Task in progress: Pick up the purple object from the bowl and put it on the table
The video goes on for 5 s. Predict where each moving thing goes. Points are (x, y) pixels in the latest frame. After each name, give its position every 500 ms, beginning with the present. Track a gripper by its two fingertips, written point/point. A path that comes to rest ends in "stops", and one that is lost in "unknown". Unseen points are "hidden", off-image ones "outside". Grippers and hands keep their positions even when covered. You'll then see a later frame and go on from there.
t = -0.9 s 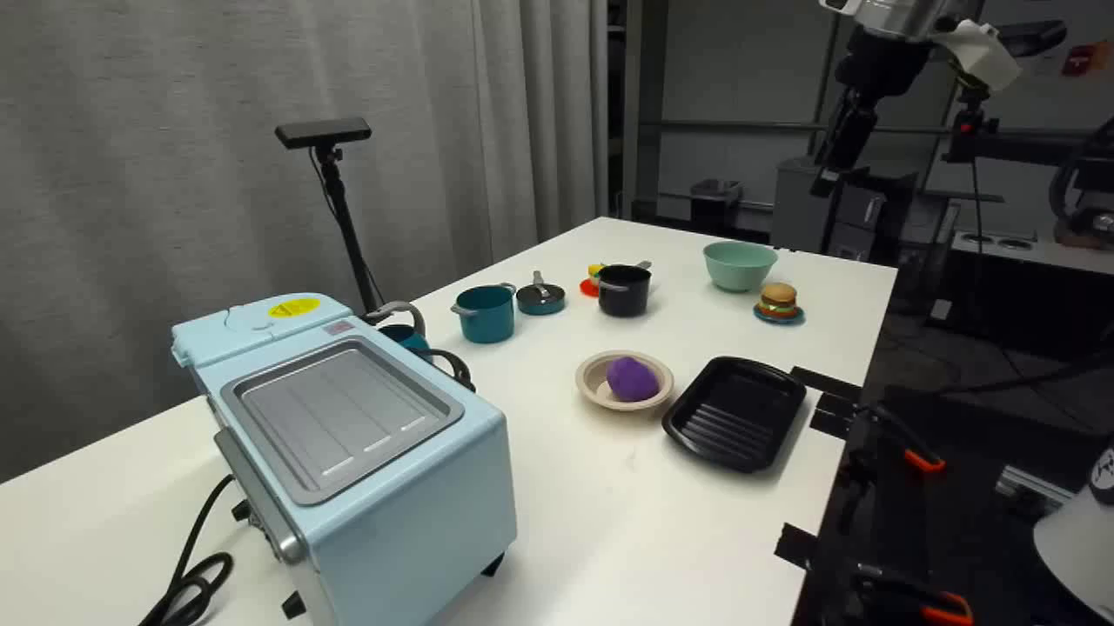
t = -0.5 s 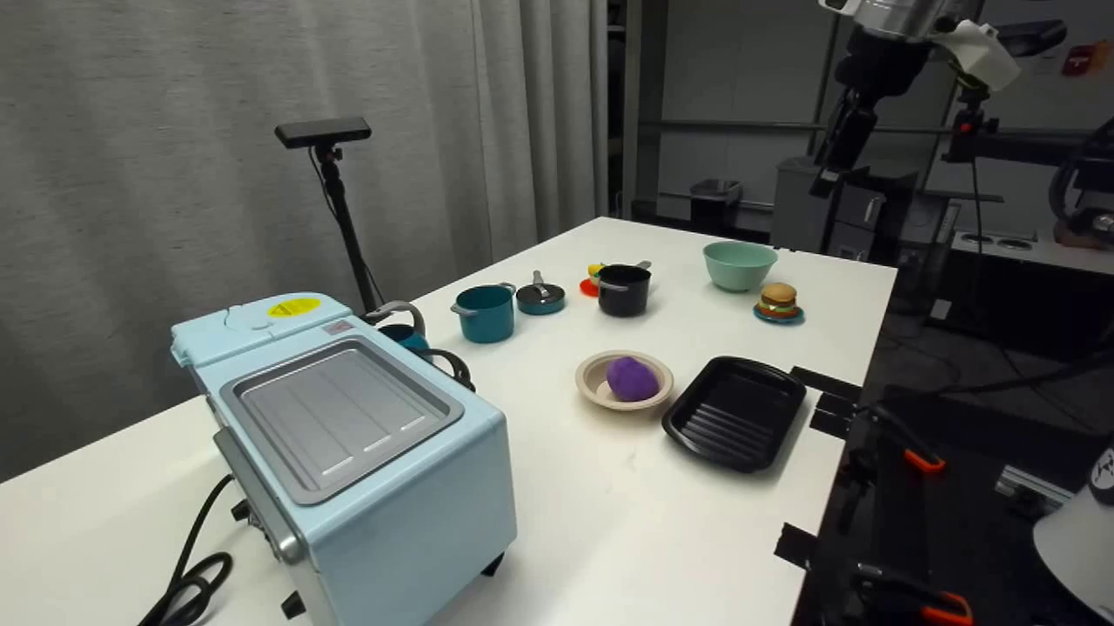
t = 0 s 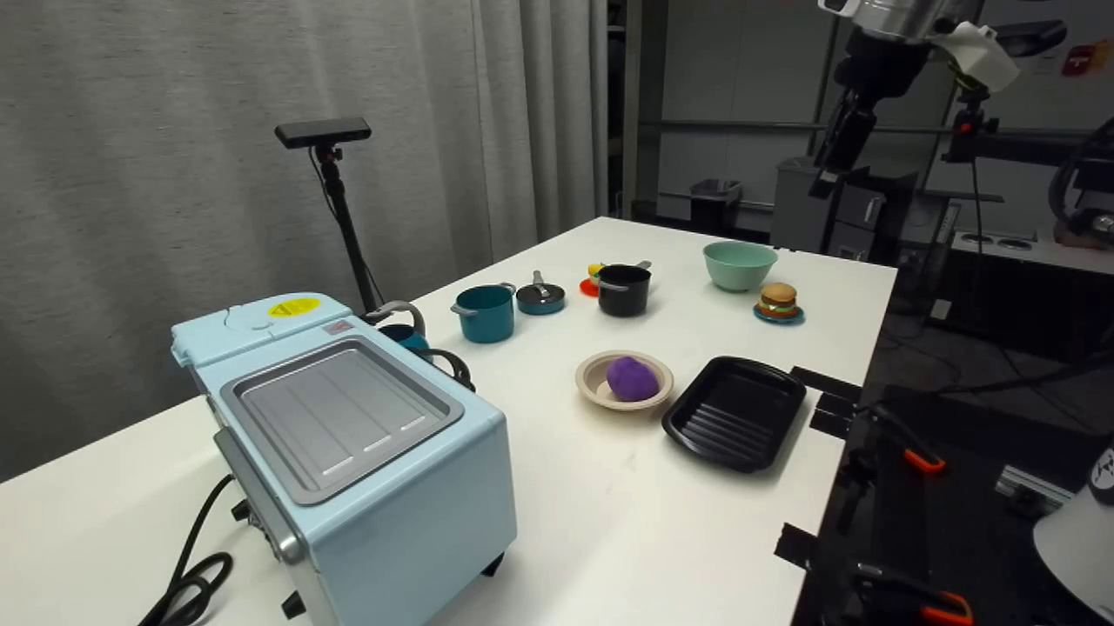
purple plush eggplant: (632, 379) (632, 379) (632, 379) (632, 379) (632, 379) (632, 379) (631, 380) (631, 380) (630, 381) (623, 372) (611, 355)
gripper: (821, 165)/(817, 193) (731, 171)/(720, 195) (646, 206)/(628, 226) (597, 276)/(575, 298) (609, 302)/(588, 330) (612, 299)/(592, 328) (616, 295)/(596, 325) (647, 320)/(629, 348) (648, 356)/(631, 385) (637, 380)/(625, 400) (618, 359)/(611, 367)

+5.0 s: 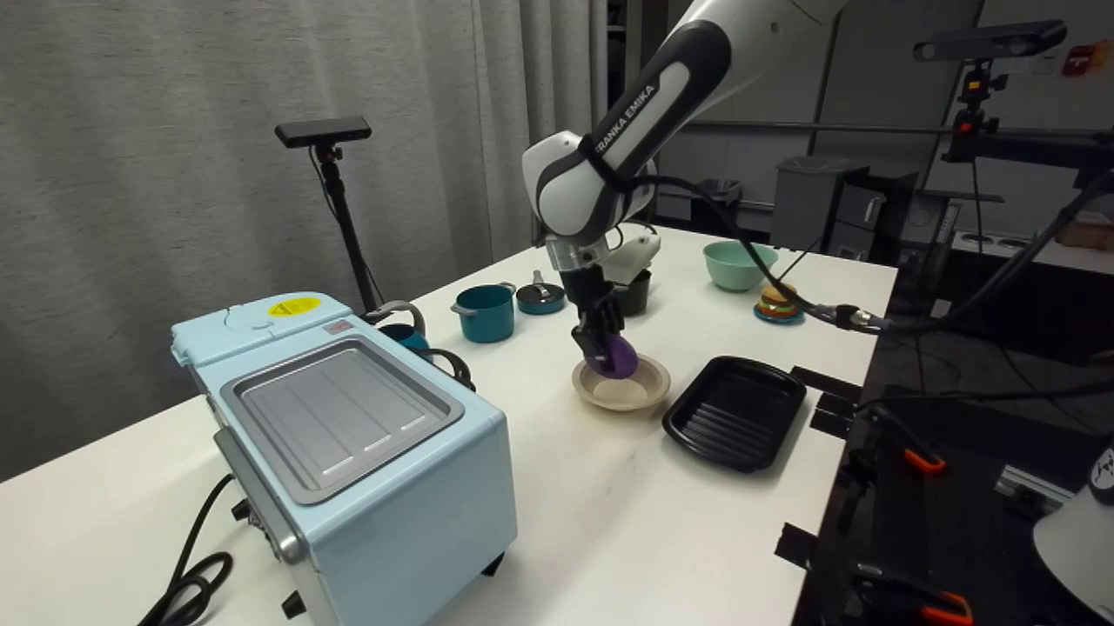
purple plush eggplant: (611, 355) (606, 294) (644, 281) (685, 306) (694, 313) stops
gripper: (618, 359)/(611, 367) (605, 292)/(598, 299) (649, 282)/(641, 290) (692, 309)/(683, 316) (704, 307)/(684, 324) (697, 272)/(666, 295) (693, 243)/(661, 266) stops

